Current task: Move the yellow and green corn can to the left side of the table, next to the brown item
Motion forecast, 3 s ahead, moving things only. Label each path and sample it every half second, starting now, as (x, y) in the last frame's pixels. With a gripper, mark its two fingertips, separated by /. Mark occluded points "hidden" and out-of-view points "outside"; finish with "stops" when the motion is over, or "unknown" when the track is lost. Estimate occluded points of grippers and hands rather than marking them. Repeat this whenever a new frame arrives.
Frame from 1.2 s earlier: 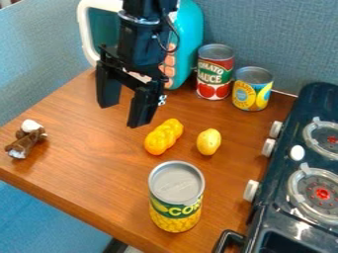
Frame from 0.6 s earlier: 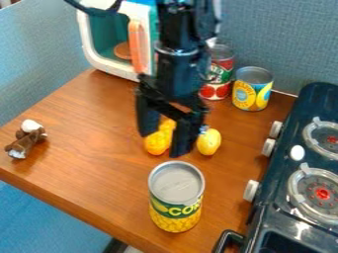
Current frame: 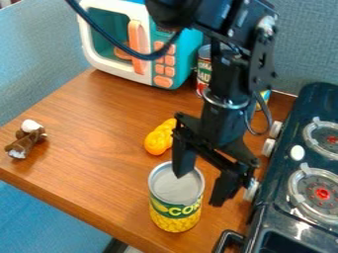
yellow and green corn can: (176, 196) (176, 196) (176, 196) (161, 194) (125, 175) (97, 156) (86, 152)
black robot gripper: (184, 174)/(218, 204) (183, 184)/(216, 216) (171, 184)/(204, 216) (144, 182)/(177, 211) (103, 163)/(136, 188) (75, 139)/(107, 160) (64, 128)/(99, 145)

